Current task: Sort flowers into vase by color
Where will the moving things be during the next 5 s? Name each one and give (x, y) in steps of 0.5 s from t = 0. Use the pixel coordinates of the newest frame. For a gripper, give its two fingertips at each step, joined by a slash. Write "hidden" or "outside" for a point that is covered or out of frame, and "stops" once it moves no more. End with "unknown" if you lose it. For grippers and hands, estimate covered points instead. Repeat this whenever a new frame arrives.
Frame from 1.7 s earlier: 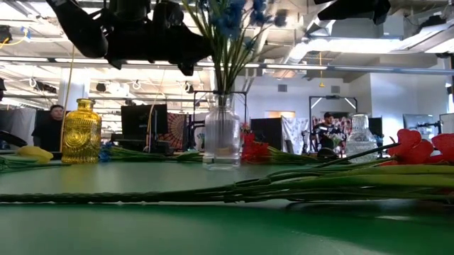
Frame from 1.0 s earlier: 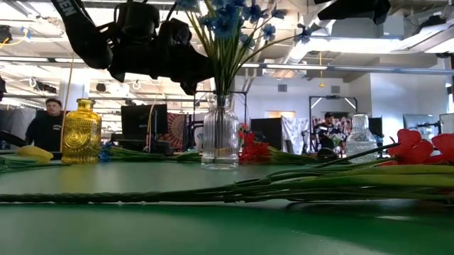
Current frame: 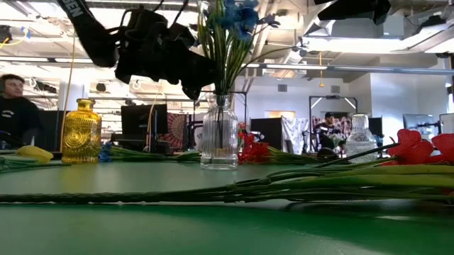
blue flower bunch: (229, 71) (229, 71) (229, 71) (229, 71) (229, 71) (229, 71) (229, 71) (229, 71) (229, 71) (219, 71) (202, 70)
clear ribbed glass vase: (220, 132) (220, 132) (220, 132) (220, 132) (220, 132) (220, 132) (220, 132) (220, 132) (220, 132) (212, 133) (199, 133)
robot's left gripper: (222, 74)/(216, 64) (209, 97)/(201, 89) (179, 97)/(173, 91) (169, 48)/(163, 40) (160, 24)/(150, 12) outside outside (149, 16)/outside (183, 5)/outside (143, 86)/(139, 86) (152, 115)/(151, 117)
robot's right gripper: (314, 3)/(319, 19) (315, 3)/(319, 19) (316, 4)/(319, 19) (316, 5)/(320, 20) outside/(318, 11) outside outside outside outside outside outside/(419, 35)

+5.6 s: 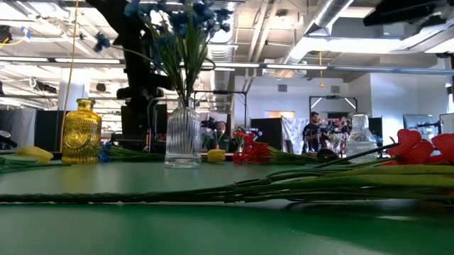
blue flower bunch: (149, 154) (149, 154) (149, 154) (149, 154) (147, 154) (140, 152) (152, 121) (167, 51) (181, 7) hidden hidden
robot's left gripper: (149, 126)/(146, 127) (137, 105)/(133, 109) (145, 110)/(144, 113) (150, 132)/(147, 134) (151, 150)/(148, 152) (141, 157)/(140, 158) (158, 119)/(158, 119) (173, 38)/(173, 38) outside outside outside
robot's right gripper: (373, 11)/(362, 24) (355, 9)/(350, 18) (338, 22)/(337, 28) (328, 19)/(328, 28) (327, 16)/(326, 24) (326, 4)/(325, 16) outside outside outside outside outside

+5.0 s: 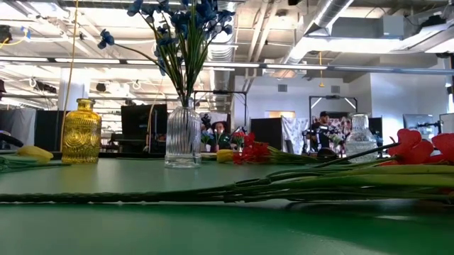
blue flower bunch: hidden hidden hidden hidden hidden hidden hidden hidden (193, 3) (196, 15) (198, 28)
robot's left gripper: outside outside outside outside outside outside outside (167, 41)/(171, 34) (169, 55)/(174, 49) stops
robot's right gripper: outside outside outside outside outside outside outside outside (197, 9)/(197, 9) (197, 29)/(197, 30) (199, 40)/(199, 40)

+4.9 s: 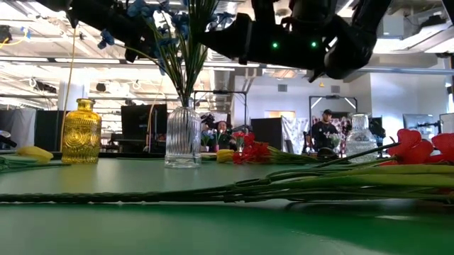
blue flower bunch: (182, 69) (184, 70) (187, 72) (188, 72) (187, 72) (190, 72) (196, 71) stops
blue flower bunch: (198, 25) (197, 38) (197, 52) (196, 61) (195, 63) (201, 61) (207, 62) (208, 63) stops
clear ribbed glass vase: (184, 134) (188, 134) (192, 134) (195, 134) (196, 134) (197, 134) (203, 134) stops
robot's left gripper: (169, 57)/(173, 51) (168, 58)/(173, 52) (168, 58)/(173, 52) (168, 58)/(173, 52) (168, 59)/(172, 52) (168, 60)/(172, 53) (168, 60)/(172, 53) (163, 54)/(167, 48) (152, 58)/(157, 55) (147, 69)/(152, 65) (148, 69)/(152, 64)
robot's right gripper: (199, 38)/(199, 38) (200, 49)/(200, 49) (200, 67)/(200, 67) (200, 82)/(201, 82) (199, 86)/(200, 87) (195, 89)/(200, 93) (214, 77)/(218, 83) (239, 79)/(241, 87) (272, 80)/(271, 88) (297, 102)/(298, 107) (305, 141)/(306, 140)

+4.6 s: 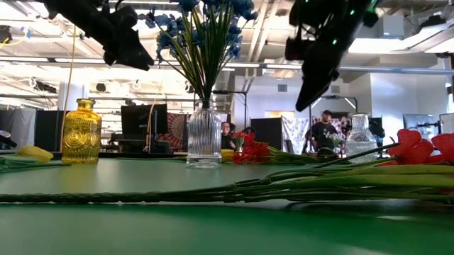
red flower bunch: (278, 152) (278, 152) (278, 152) (279, 150) (278, 132) (282, 99) (310, 39) (327, 40) (333, 58) (336, 66) (339, 80)
robot's right gripper: (296, 109)/(298, 112) (311, 148)/(312, 146) (322, 156)/(322, 153) (324, 167)/(325, 164) (323, 161)/(323, 161) (309, 109)/(309, 110) (328, 62)/(328, 62) (335, 66)/(335, 66) (338, 85)/(339, 85) (342, 88)/(343, 88) (343, 94)/(348, 94)

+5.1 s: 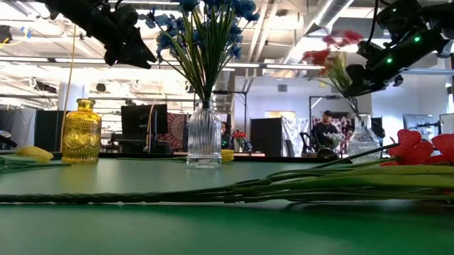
red flower bunch: (291, 181) (291, 181) (291, 181) (291, 181) (291, 181) (291, 181) (291, 181) (291, 181) (320, 157) (331, 140) (330, 164)
robot's left gripper: (150, 67)/(155, 61) (151, 66)/(155, 60) (151, 65)/(156, 59) (152, 64)/(156, 58) (154, 63)/(156, 57) (156, 59)/(156, 52) (155, 59)/(156, 51) (155, 60)/(155, 52) (153, 62)/(153, 54) stops
robot's right gripper: (344, 96)/(350, 96) (355, 94)/(365, 94) (348, 76)/(355, 83) (363, 41)/(359, 64) (351, 17)/(330, 61) (272, 46)/(263, 88) (271, 130)/(266, 141) (301, 207)/(283, 195) (336, 192)/(335, 192) (333, 140)/(326, 138) (345, 141)/(319, 131)

